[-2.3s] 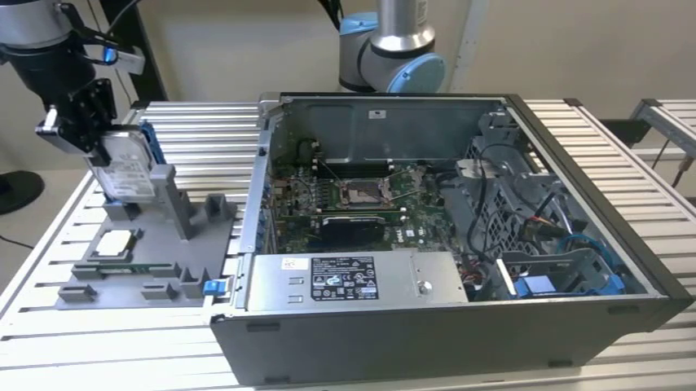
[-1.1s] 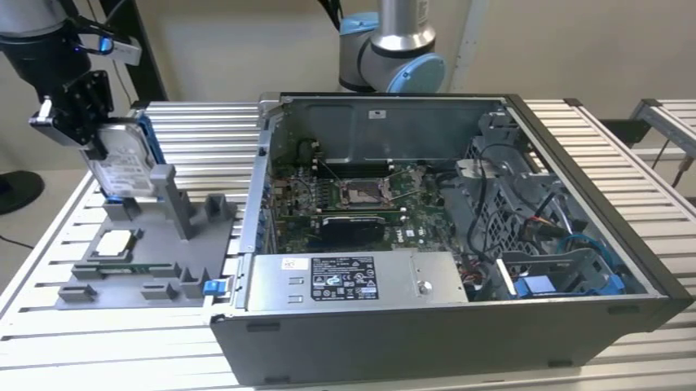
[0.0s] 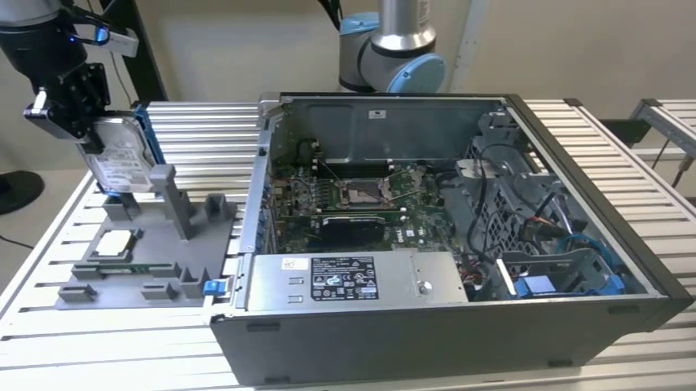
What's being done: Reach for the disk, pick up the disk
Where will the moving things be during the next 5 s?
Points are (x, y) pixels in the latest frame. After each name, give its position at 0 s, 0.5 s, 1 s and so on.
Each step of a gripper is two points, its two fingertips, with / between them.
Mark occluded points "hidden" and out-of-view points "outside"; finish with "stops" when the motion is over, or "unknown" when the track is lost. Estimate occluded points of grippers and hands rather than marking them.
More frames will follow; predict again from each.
hard disk in blue caddy: (122, 152) (121, 149) (120, 147) (119, 145) (118, 143) (117, 140) (116, 138) (115, 136) (114, 134) stops
gripper: (101, 147)/(101, 147) (99, 144)/(99, 144) (98, 141)/(98, 141) (96, 139)/(96, 139) (95, 136)/(95, 136) (94, 134)/(94, 134) (93, 132)/(93, 132) (92, 130)/(92, 130) (90, 127)/(90, 127) (89, 124)/(89, 124) (87, 122)/(87, 122)

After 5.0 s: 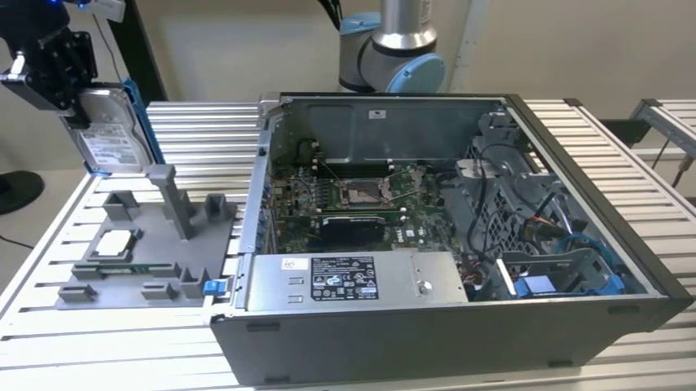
hard disk in blue caddy: (112, 129) (111, 126) (109, 124) (108, 120) (105, 115) (101, 108) (97, 99) (93, 91) (89, 83) (85, 75) (79, 66)
gripper: (87, 122)/(87, 122) (86, 120)/(86, 120) (85, 117)/(85, 117) (82, 112)/(82, 112) (78, 105)/(78, 105) (74, 97)/(74, 97) (70, 89)/(70, 89) (65, 80)/(65, 80) (61, 72)/(61, 72) (57, 64)/(57, 64) (52, 54)/(52, 54)

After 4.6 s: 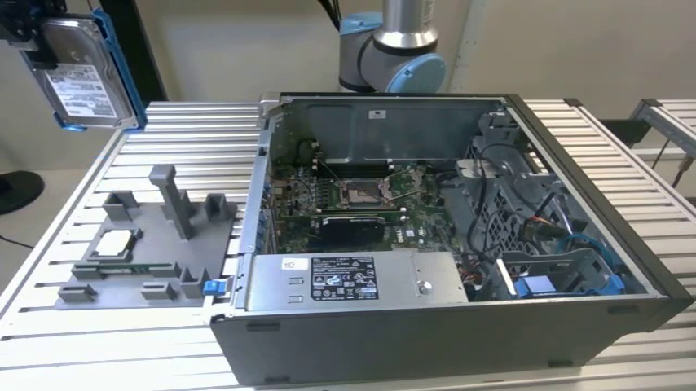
hard disk in blue caddy: (84, 74) (78, 63) (72, 51) (65, 38) (62, 32) (65, 32) (80, 32) (98, 32) (117, 32) (137, 32) (157, 32)
gripper: (56, 62)/(56, 62) (50, 52)/(50, 52) (43, 38)/(43, 38) (35, 23)/(35, 23) (32, 17)/(32, 17) (33, 16)/(33, 16) (49, 17)/(49, 17) (72, 17)/(72, 17) (94, 17)/(94, 17) (116, 17)/(116, 17) (138, 17)/(138, 17)

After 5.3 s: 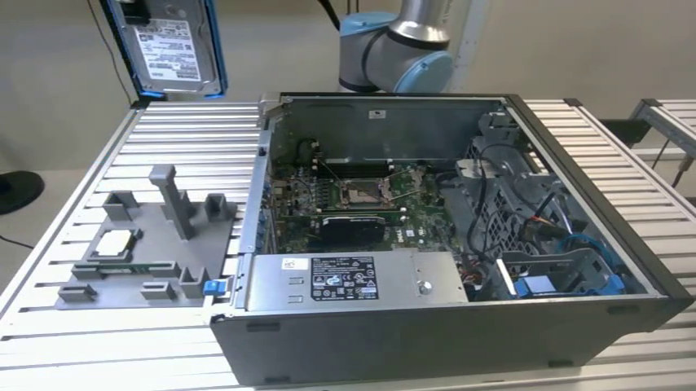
hard disk in blue caddy: (169, 32) (184, 32) (201, 32) (221, 32) (240, 32) (260, 32) (279, 32) (298, 32) (318, 32) (336, 32) (352, 32)
gripper: (152, 17)/(152, 17) (167, 17)/(167, 17) (188, 17)/(188, 17) (209, 17)/(209, 17) (230, 18)/(230, 18) (250, 18)/(250, 18) (270, 18)/(270, 18) (290, 18)/(290, 18) (310, 18)/(310, 18) (328, 19)/(328, 19) (345, 19)/(345, 19)

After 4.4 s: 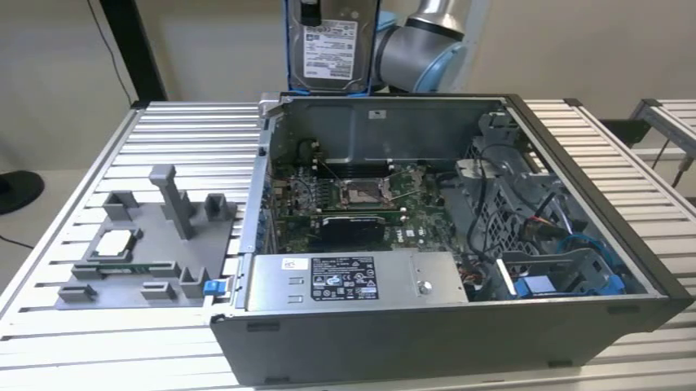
hard disk in blue caddy: (333, 32) (349, 32) (365, 32) (381, 32) (396, 32) (410, 32) (425, 32) (439, 32) (452, 32) (460, 32) (466, 32)
gripper: (325, 19)/(325, 19) (342, 19)/(342, 19) (359, 19)/(359, 19) (378, 19)/(378, 19) (395, 19)/(395, 19) (410, 20)/(410, 20) (425, 20)/(425, 20) (436, 20)/(436, 20) (447, 20)/(447, 20) (454, 20)/(454, 20) (459, 20)/(459, 20)

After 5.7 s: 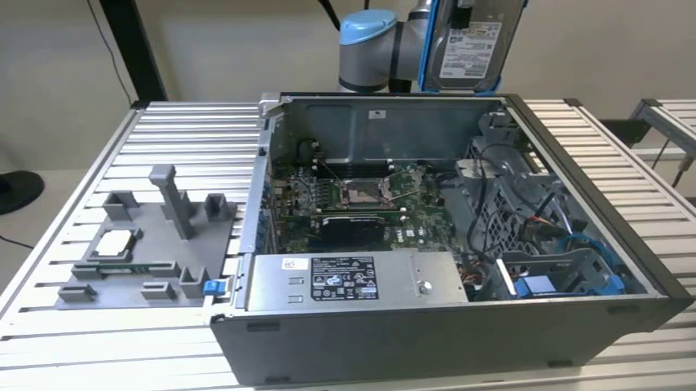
hard disk in blue caddy: (474, 32) (480, 32) (483, 32) (485, 33) (485, 34) (485, 34) (485, 34) (487, 37) (489, 41) (491, 45) (492, 47)
gripper: (466, 21)/(466, 21) (470, 22)/(470, 22) (478, 22)/(478, 22) (478, 22)/(478, 22) (478, 23)/(478, 23) (478, 23)/(478, 23) (478, 23)/(478, 23) (480, 25)/(480, 25) (482, 28)/(482, 28) (484, 32)/(484, 32) (485, 35)/(485, 35)

